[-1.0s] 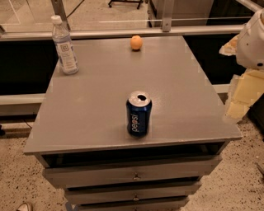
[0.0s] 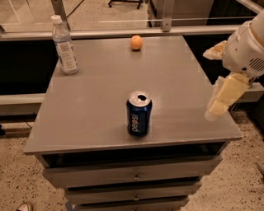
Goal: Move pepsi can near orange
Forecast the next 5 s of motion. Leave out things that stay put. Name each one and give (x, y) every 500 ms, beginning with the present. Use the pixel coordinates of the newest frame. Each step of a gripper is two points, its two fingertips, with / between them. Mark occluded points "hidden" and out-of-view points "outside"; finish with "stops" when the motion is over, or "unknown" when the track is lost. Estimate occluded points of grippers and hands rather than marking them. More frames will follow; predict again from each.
blue pepsi can: (139, 114) (139, 114) (139, 114) (137, 112) (135, 111) (136, 106) (144, 96) (151, 85) (153, 78) (158, 57) (158, 46)
robot gripper with yellow fingers: (210, 117)/(204, 55) (192, 123)/(185, 65) (179, 131)/(168, 76) (160, 128)/(155, 84) (141, 125)/(141, 93) (131, 119)/(134, 95) (138, 109)/(141, 84) (144, 98)/(148, 74) (146, 90)/(150, 67) (151, 68)/(156, 48) (151, 55)/(156, 37)

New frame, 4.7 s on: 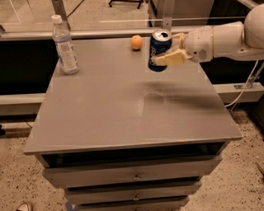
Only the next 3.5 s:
blue pepsi can: (160, 50) (157, 43) (155, 36) (154, 36) (153, 37) stops
robot gripper with yellow fingers: (153, 61)/(158, 41) (150, 52)/(155, 35) (148, 43)/(153, 30) (148, 42)/(153, 30) (146, 43)/(151, 31) (143, 49)/(152, 28) (148, 54)/(165, 25) (155, 55)/(177, 24)

